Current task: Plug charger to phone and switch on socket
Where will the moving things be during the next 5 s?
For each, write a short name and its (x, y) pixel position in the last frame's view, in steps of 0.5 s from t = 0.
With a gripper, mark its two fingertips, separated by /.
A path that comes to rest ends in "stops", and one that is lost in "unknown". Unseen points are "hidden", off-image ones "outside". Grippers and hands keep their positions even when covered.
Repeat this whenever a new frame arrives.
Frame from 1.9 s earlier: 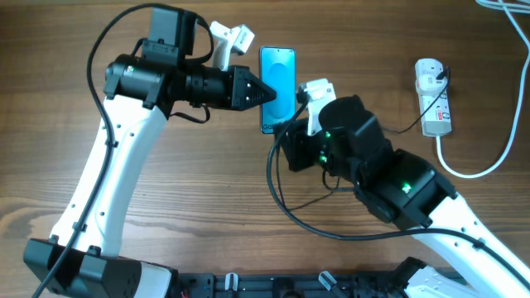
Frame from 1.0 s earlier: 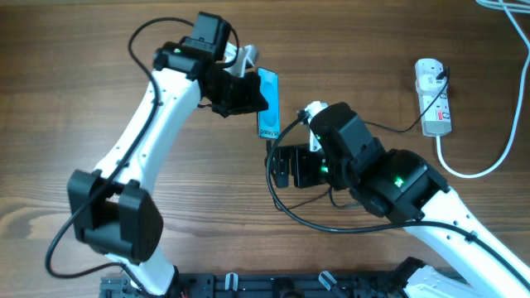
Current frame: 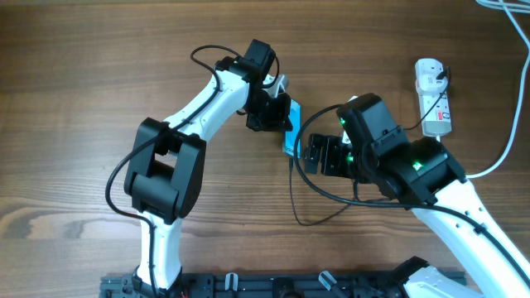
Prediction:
blue-screen smartphone: (291, 127) (288, 131) (282, 133) stops
black charger cable: (354, 172) (354, 174) (354, 176) (354, 176) (353, 175) (369, 171) (366, 169) (356, 176) stops
robot's left gripper: (290, 129)/(291, 129) (284, 133)/(288, 133) (270, 136)/(280, 135) (255, 138)/(270, 136) (202, 82)/(246, 76) stops
robot's right gripper: (304, 153)/(347, 159) (304, 153)/(347, 159) (307, 158)/(350, 164) (311, 159)/(355, 165) (427, 95)/(465, 121) (461, 79)/(491, 109) (507, 66)/outside (446, 98)/(473, 129) (462, 108)/(489, 141) (491, 81)/(516, 116) (457, 97)/(483, 126)

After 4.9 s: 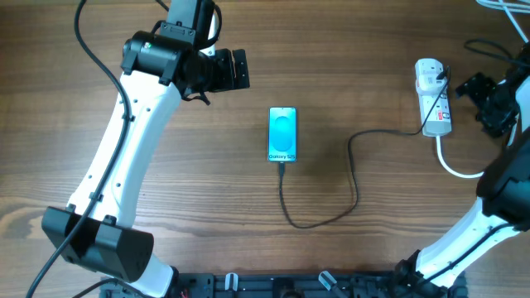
robot's right gripper: (459, 97)/(484, 127) (449, 92)/(475, 119) (447, 96)/(474, 122) (442, 98)/(468, 124) (461, 112)/(488, 145) (441, 146)/(474, 179) (446, 143)/(480, 176) (391, 134)/(436, 137) (390, 150)/(435, 153) (398, 162)/(447, 164) (375, 156)/(423, 144)

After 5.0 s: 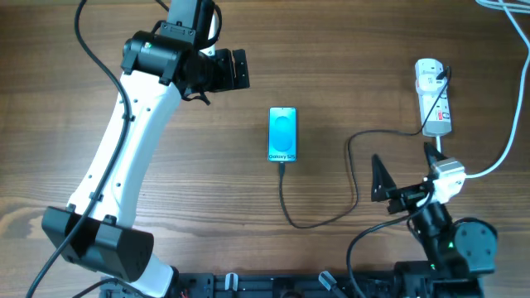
robot's left gripper: (201, 82)/(245, 76) (201, 82)/(245, 76) (201, 82)/(245, 76) (201, 82)/(245, 76) (201, 82)/(245, 76) (201, 82)/(245, 76) (200, 83)/(244, 77) (188, 113)/(233, 108) (182, 138)/(225, 139) (165, 151)/(207, 157) (161, 151)/(204, 161)

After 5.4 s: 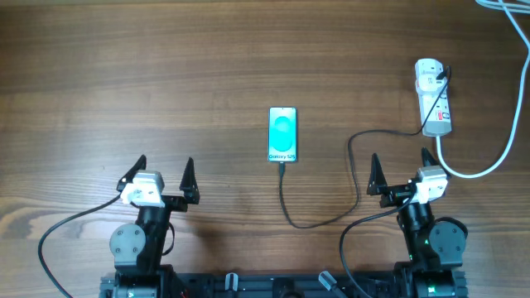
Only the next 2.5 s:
robot's left gripper: (146, 157)/(190, 160) (134, 159)/(180, 158) (136, 159)/(182, 158) stops

